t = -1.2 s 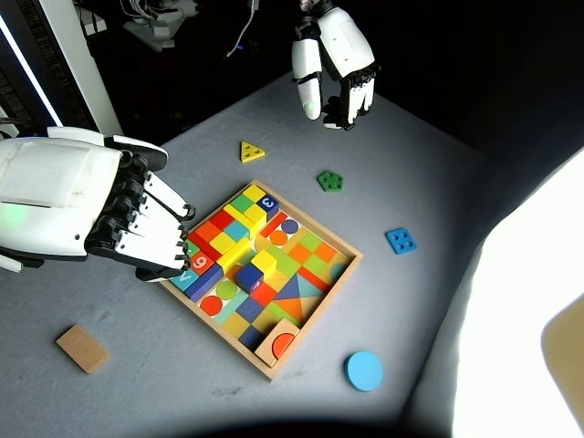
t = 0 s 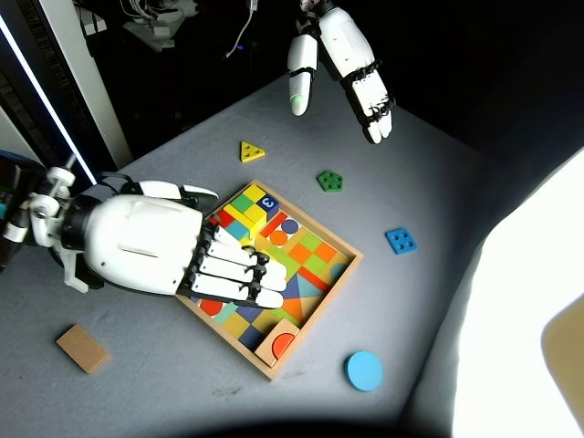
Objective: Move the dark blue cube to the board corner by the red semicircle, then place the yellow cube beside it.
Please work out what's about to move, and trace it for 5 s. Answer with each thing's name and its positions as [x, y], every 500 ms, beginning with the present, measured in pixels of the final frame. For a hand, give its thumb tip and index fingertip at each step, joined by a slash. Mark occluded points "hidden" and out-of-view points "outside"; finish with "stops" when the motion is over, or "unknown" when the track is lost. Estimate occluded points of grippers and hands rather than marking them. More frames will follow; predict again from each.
left robot hand: [217, 198]/[284, 270] [224, 201]/[288, 270] [232, 204]/[293, 269] [226, 222]/[285, 289] [224, 246]/[280, 324] [227, 261]/[283, 342] [231, 265]/[280, 349] [242, 226]/[297, 308] [247, 202]/[305, 281] [245, 201]/[302, 274] [242, 199]/[300, 267]

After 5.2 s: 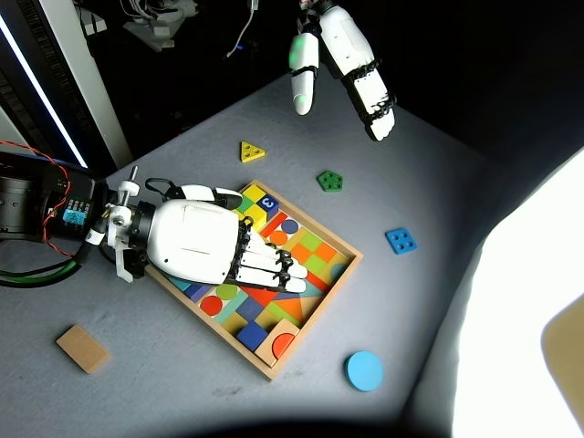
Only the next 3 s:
left robot hand: [241, 199]/[298, 265] [243, 228]/[297, 300] [245, 248]/[298, 324] [252, 252]/[307, 336] [247, 235]/[304, 328] [209, 193]/[250, 282] [177, 175]/[193, 248]
right robot hand: [302, 113]/[379, 140] [303, 113]/[379, 140] [303, 113]/[378, 139] [303, 113]/[378, 139] [303, 113]/[376, 140] [305, 114]/[352, 136] [308, 116]/[322, 127]

